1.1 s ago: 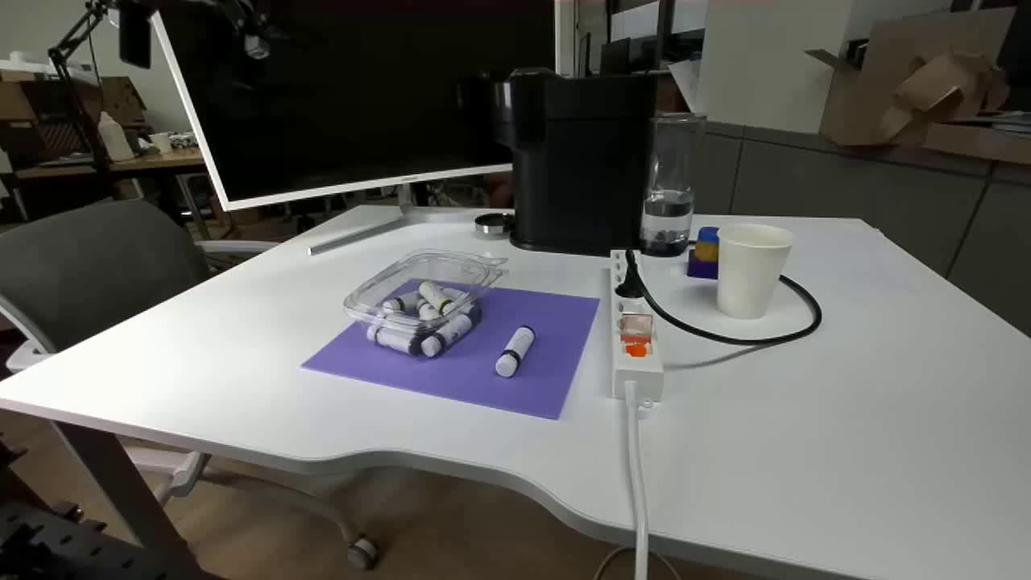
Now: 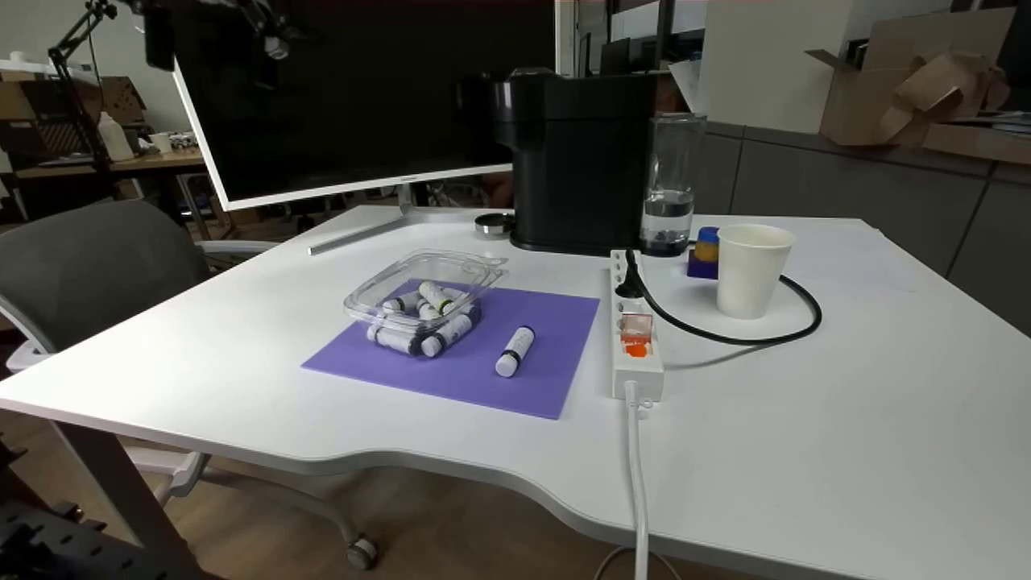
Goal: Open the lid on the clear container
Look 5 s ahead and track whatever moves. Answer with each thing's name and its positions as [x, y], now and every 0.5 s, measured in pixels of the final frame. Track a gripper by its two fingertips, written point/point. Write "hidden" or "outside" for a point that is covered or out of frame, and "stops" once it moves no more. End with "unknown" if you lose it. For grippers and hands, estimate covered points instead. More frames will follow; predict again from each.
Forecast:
clear plastic lid: [424, 285] [424, 285] [424, 285] [424, 285] [424, 285] [424, 285] [424, 285] [424, 285] [424, 285] [411, 273] [393, 256]
black robot gripper: [159, 68]/[266, 87] [308, 93]/[407, 89] [389, 114]/[485, 102] [418, 131]/[512, 122] [465, 156]/[551, 154] [482, 177]/[558, 177] [466, 204]/[537, 212] [458, 233]/[525, 245] [454, 246]/[520, 260] [432, 237]/[499, 254] [405, 220]/[473, 241]

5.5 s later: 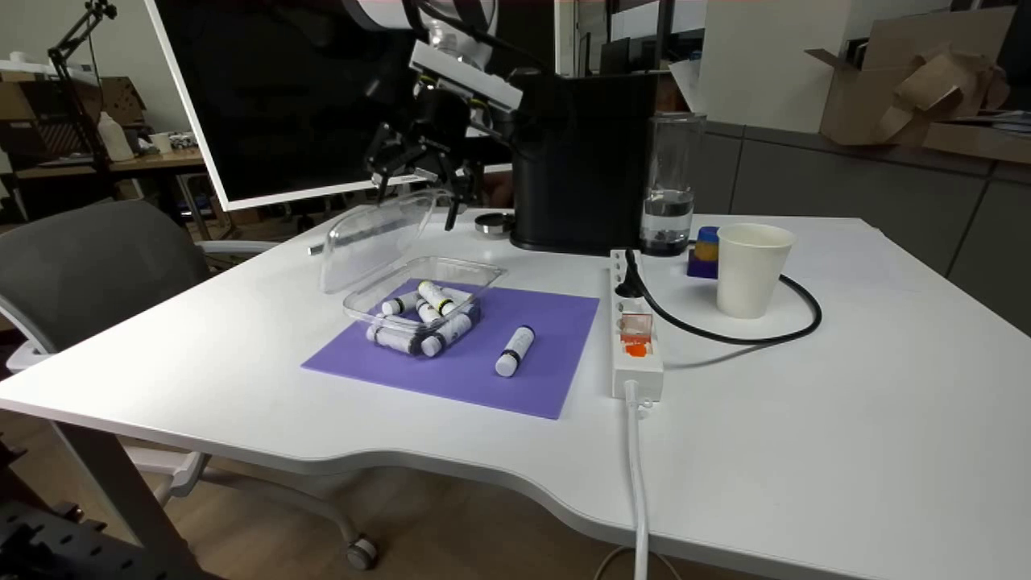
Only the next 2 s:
clear plastic lid: [377, 240] [356, 229] [352, 225] [335, 276] [339, 289]
black robot gripper: [379, 205]/[448, 229] [342, 193]/[415, 209] [343, 179]/[398, 185] [348, 155]/[407, 137] [372, 143]/[450, 113]

